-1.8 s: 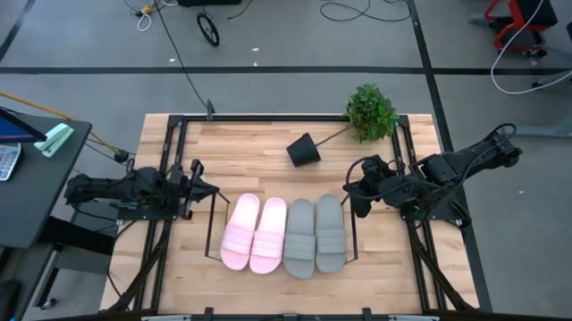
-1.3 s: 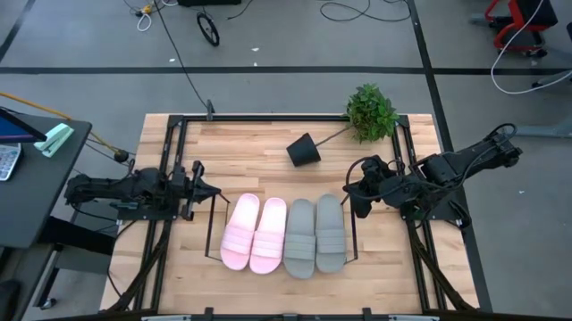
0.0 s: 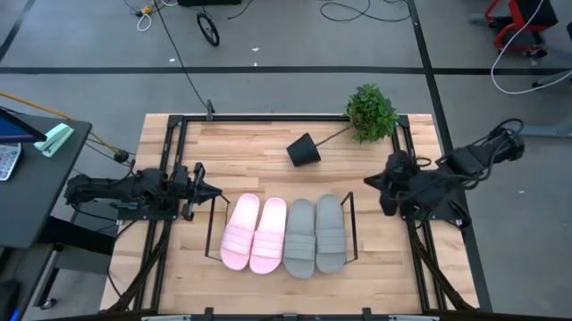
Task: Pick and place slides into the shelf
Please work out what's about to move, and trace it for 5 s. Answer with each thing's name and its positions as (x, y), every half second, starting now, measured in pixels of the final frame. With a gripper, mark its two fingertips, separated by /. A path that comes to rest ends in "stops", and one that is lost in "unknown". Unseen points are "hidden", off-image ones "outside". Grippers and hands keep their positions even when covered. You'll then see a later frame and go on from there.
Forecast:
robot's right gripper: (363, 182)/(363, 182) (365, 196)/(365, 196) (373, 189)/(373, 189) (367, 194)/(367, 194) (364, 191)/(364, 191) (362, 188)/(362, 188) (361, 184)/(361, 184) (360, 186)/(360, 186) (360, 188)/(360, 188) (359, 192)/(359, 192) (359, 195)/(359, 195)

